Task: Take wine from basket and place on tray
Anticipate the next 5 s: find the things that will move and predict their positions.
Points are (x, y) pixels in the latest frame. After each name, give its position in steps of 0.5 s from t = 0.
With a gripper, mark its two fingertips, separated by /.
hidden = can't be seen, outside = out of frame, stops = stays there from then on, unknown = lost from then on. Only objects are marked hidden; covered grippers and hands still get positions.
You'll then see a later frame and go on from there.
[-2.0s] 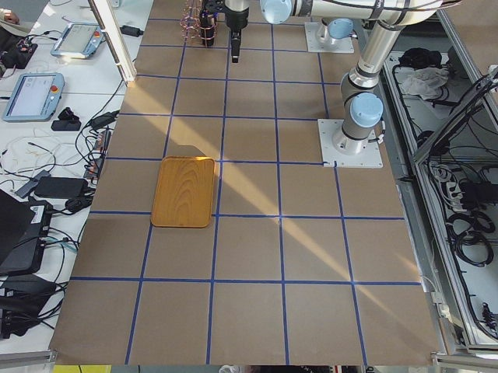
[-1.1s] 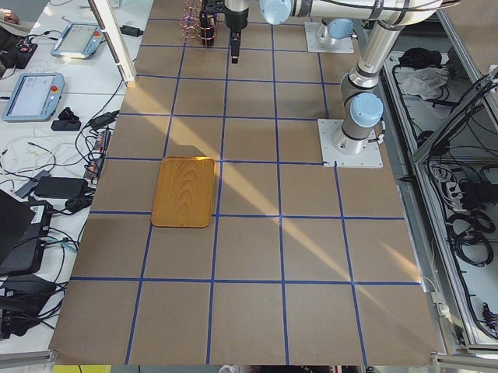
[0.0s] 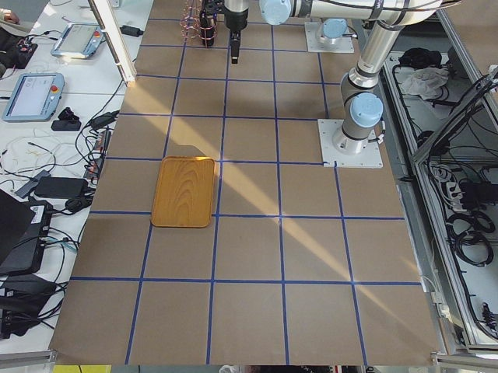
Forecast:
dark wine bottle: (209, 16) (209, 16) (209, 16) (209, 16) (209, 16) hidden hidden hidden (226, 22) (225, 46) (227, 65)
robot's left gripper: (235, 64)/(235, 49) (234, 64)/(235, 49) (234, 64)/(235, 49) (234, 65)/(235, 49) (234, 65)/(235, 50) (234, 65)/(234, 50) (234, 65)/(234, 49) (234, 65)/(234, 49) (234, 65)/(234, 50) (234, 66)/(234, 50) (230, 78)/(231, 62)
robot's right gripper: outside outside outside outside outside outside outside outside outside (224, 25)/(226, 21) (229, 47)/(232, 43)

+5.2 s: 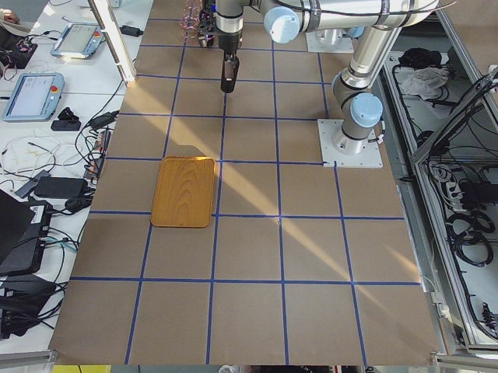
dark wine bottle: (230, 72) (232, 77) (235, 82) (237, 87) stops
robot's left gripper: (229, 85)/(230, 68) (228, 96)/(230, 79) (229, 97)/(230, 80) (229, 98)/(230, 81) (228, 100)/(230, 82) (228, 100)/(229, 82) (226, 92)/(227, 75) (225, 70)/(228, 54) (228, 65)/(230, 50) (227, 73)/(229, 58) (228, 78)/(230, 66)
robot's right gripper: (230, 53)/(233, 49) (229, 66)/(232, 63) (233, 70)/(236, 66) (235, 72)/(239, 67) (234, 72)/(241, 65) (234, 57)/(242, 48) (235, 22)/(239, 12) outside outside outside outside

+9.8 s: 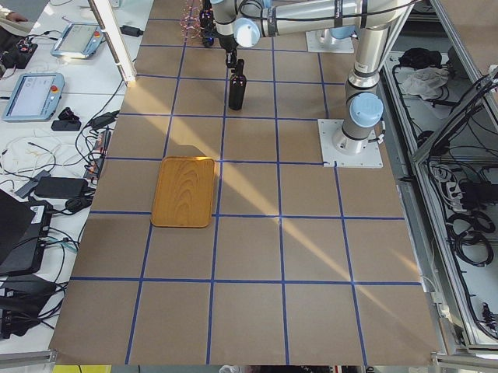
dark wine bottle: (237, 87) (236, 87) (235, 88) (234, 88) (234, 88) (233, 87) (229, 86) (226, 85) (216, 103) (203, 131) (193, 151)
robot's left gripper: (234, 73)/(235, 70) (232, 70)/(232, 68) (230, 73)/(232, 61) (232, 74)/(234, 62) (233, 73)/(234, 66) (232, 73)/(233, 66) (232, 72)/(233, 67) (227, 68)/(228, 63) (213, 83)/(214, 77) (200, 114)/(202, 108) (186, 140)/(188, 132)

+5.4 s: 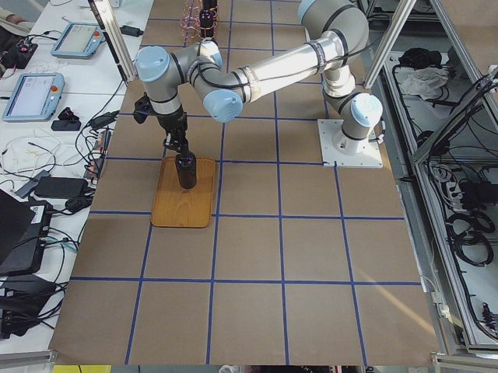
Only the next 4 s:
dark wine bottle: (186, 166) (184, 172) (181, 174) stops
robot's left gripper: (182, 152)/(185, 145) (179, 159)/(182, 152) (177, 162)/(181, 155) (174, 159)/(181, 144) (183, 148)/(192, 127) (202, 115)/(206, 95) (216, 73)/(220, 56) (227, 56)/(228, 40) (227, 52)/(231, 36)

